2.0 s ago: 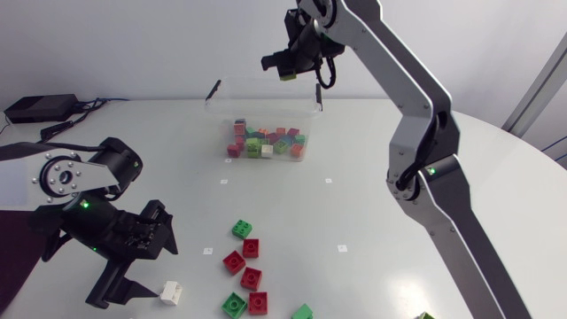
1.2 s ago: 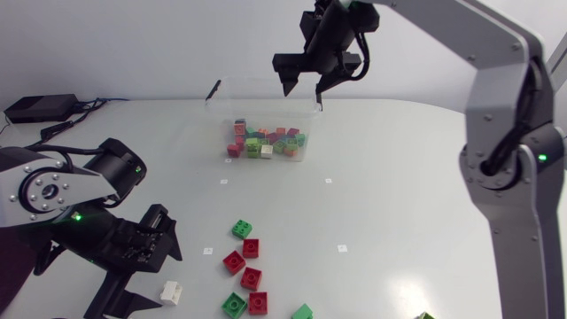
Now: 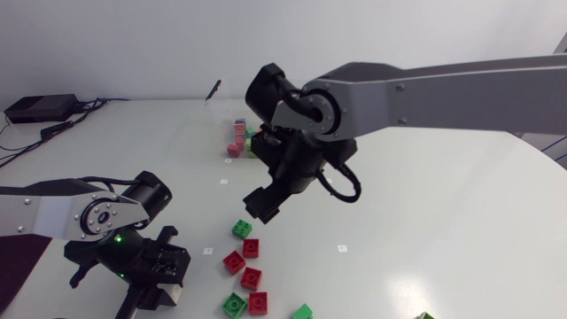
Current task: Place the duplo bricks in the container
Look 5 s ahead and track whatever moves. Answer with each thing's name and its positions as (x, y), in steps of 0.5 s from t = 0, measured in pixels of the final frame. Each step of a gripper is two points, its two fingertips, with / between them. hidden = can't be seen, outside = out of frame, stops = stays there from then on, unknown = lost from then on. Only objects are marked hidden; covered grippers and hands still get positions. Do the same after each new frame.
white duplo brick: (171, 292) (167, 261) (175, 199) (175, 159) (176, 131) (179, 107) (185, 94) (193, 84) (215, 102) (242, 127) (246, 134)
robot's left gripper: (180, 293)/(173, 308) (176, 262)/(172, 277) (183, 202)/(184, 215) (180, 159)/(185, 169) (191, 133)/(197, 141) (187, 106)/(195, 112) (186, 100)/(193, 106) (196, 86)/(204, 91) (222, 83)/(230, 87) (225, 82)/(245, 93) (176, 72)/(204, 89)
robot's right gripper: (262, 220)/(293, 194) (245, 247)/(268, 217) (235, 244)/(254, 217) (240, 240)/(250, 226) (253, 206)/(268, 191) (236, 252)/(256, 227) (238, 245)/(248, 231) (260, 204)/(270, 194) (284, 133)/(295, 128) (283, 95)/(294, 92) (284, 90)/(295, 88)

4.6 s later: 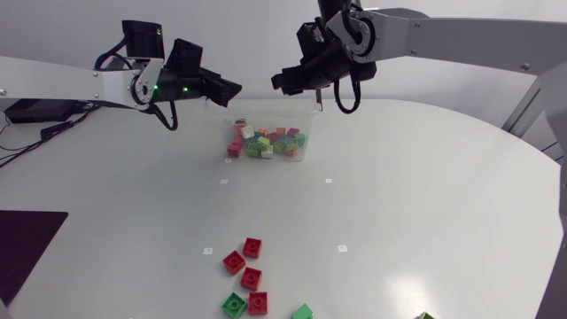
white duplo brick: hidden hidden hidden hidden hidden hidden hidden hidden (198, 224) (195, 185) (189, 119)
robot's left gripper: (222, 79)/(244, 91) (170, 86)/(197, 104) (167, 161)/(184, 190) (151, 230)/(160, 268) (134, 282)/outside (123, 314)/outside outside (124, 317)/outside (179, 252)/(183, 265) (204, 185)/(210, 195) (190, 118)/(200, 125)
robot's right gripper: (283, 93)/(294, 91) (286, 89)/(296, 87) (277, 93)/(305, 89) (283, 97)/(316, 91) (287, 105)/(321, 97) (294, 121)/(328, 111) (297, 128)/(331, 117) (301, 146)/(334, 131) (312, 244)/(342, 213) (303, 317)/(330, 279) outside/(321, 296)

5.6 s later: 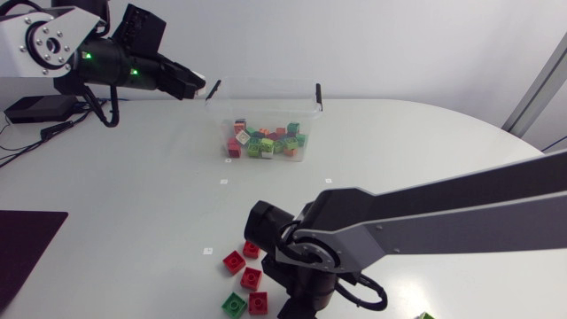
white duplo brick: (197, 81) (215, 105) (234, 129) (244, 144) stops
green duplo brick: hidden hidden (315, 138) (301, 118) (298, 96) (289, 104) (283, 127) (277, 152) (277, 152) (277, 152) hidden
red duplo brick: (234, 262) (234, 262) (234, 262) (234, 262) (234, 262) (234, 262) (234, 262) (234, 262) (234, 264) (227, 264) (208, 229)
robot's left gripper: (196, 82)/(206, 88) (223, 81)/(233, 86) (233, 80)/(249, 86) (213, 77)/(240, 96) (201, 125)/(219, 156) (208, 170)/(218, 206) (208, 198)/(217, 235) (226, 233)/(221, 276) (238, 256)/(222, 296) (234, 263)/(228, 277) (203, 238)/(199, 252)
robot's right gripper: outside/(311, 310) (317, 275)/(328, 263) (316, 182)/(328, 175) (293, 122)/(305, 118) (294, 98)/(305, 96) (286, 92)/(299, 90) (279, 83)/(310, 79) (302, 98)/(337, 90) (295, 162)/(327, 143) (277, 232)/(301, 200) (256, 259)/(274, 224)

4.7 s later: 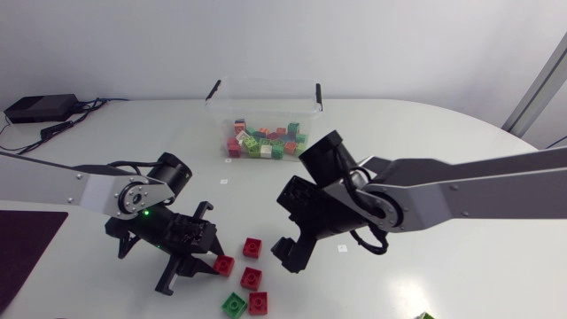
red duplo brick: (223, 265) (198, 206) (210, 134) (226, 83) (236, 111) (236, 139) stops
red duplo brick: (252, 247) (252, 247) (251, 248) (251, 248) (260, 226) (278, 161) (277, 107) (274, 88) (272, 81) (271, 111) (271, 132)
robot's left gripper: (224, 263)/(218, 277) (197, 207)/(196, 220) (202, 126)/(206, 135) (224, 89)/(230, 94) (233, 80)/(246, 87) (208, 62)/(234, 74) (198, 127)/(221, 150) (213, 188)/(226, 225) (217, 217)/(224, 261) (215, 241)/(216, 291) (220, 272)/outside
robot's right gripper: (272, 256)/(292, 222) (249, 261)/(265, 226) (250, 265)/(261, 236) (255, 262)/(260, 249) (263, 252)/(268, 240) (286, 174)/(294, 166) (273, 107)/(284, 102) (273, 96)/(284, 92) (269, 89)/(279, 86) (262, 92)/(290, 85) (274, 99)/(307, 92)

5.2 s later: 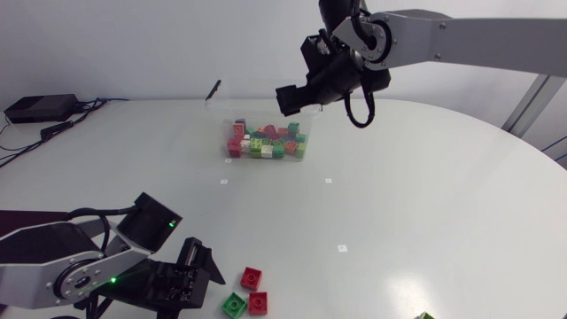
green duplo brick: (234, 306) (234, 306) (234, 306) (234, 306) (227, 299) (206, 279) (184, 241) (178, 207) (176, 174) (175, 141) (207, 109)
red duplo brick: (251, 278) (252, 278) (255, 279) (256, 279) (256, 279) (256, 279) (256, 279) (264, 264) (273, 245) (283, 226) (292, 173)
robot's left gripper: (224, 288)/outside (238, 288)/outside (246, 291)/outside (245, 293)/outside (239, 301)/(232, 317) (210, 282)/(206, 299) (187, 239)/(188, 254) (173, 217)/(178, 232) (161, 178)/(170, 189) (176, 144)/(185, 152) (209, 110)/(217, 115)
robot's right gripper: (279, 115)/(312, 107) (283, 194)/(312, 172) (291, 240)/(316, 210) (289, 247)/(313, 214) (289, 263)/(313, 229) (260, 275)/(290, 243) (240, 289)/(273, 261) (245, 291)/(271, 272) (253, 287)/(266, 277) (278, 235)/(290, 230) (287, 178)/(299, 176)

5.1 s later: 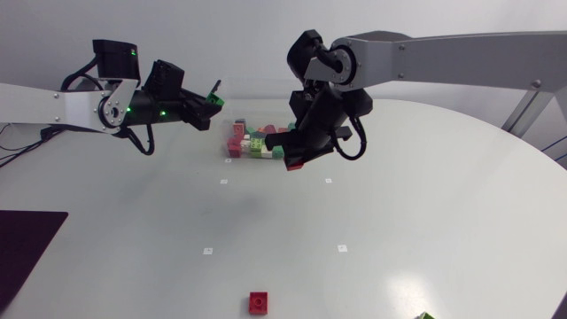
green duplo brick: (214, 103) (230, 102) (240, 140) (245, 143) stops
red duplo brick: (294, 162) (297, 142) (296, 115) (295, 98) (297, 120) (299, 141) stops
robot's left gripper: (214, 106)/(222, 112) (229, 92)/(236, 96) (218, 86)/(241, 101) (221, 148)/(236, 182) (226, 169)/(237, 208) (225, 177)/(235, 217) (236, 236)/(234, 285) (246, 277)/outside (255, 285)/outside (260, 293)/outside (261, 299)/(259, 315)
robot's right gripper: (288, 169)/(300, 167) (291, 150)/(303, 148) (290, 115)/(303, 115) (286, 98)/(298, 98) (283, 85)/(295, 86) (275, 85)/(304, 85) (284, 97)/(320, 97) (293, 150)/(330, 141) (338, 229)/(371, 207) (399, 309)/(423, 271) outside/(447, 305)

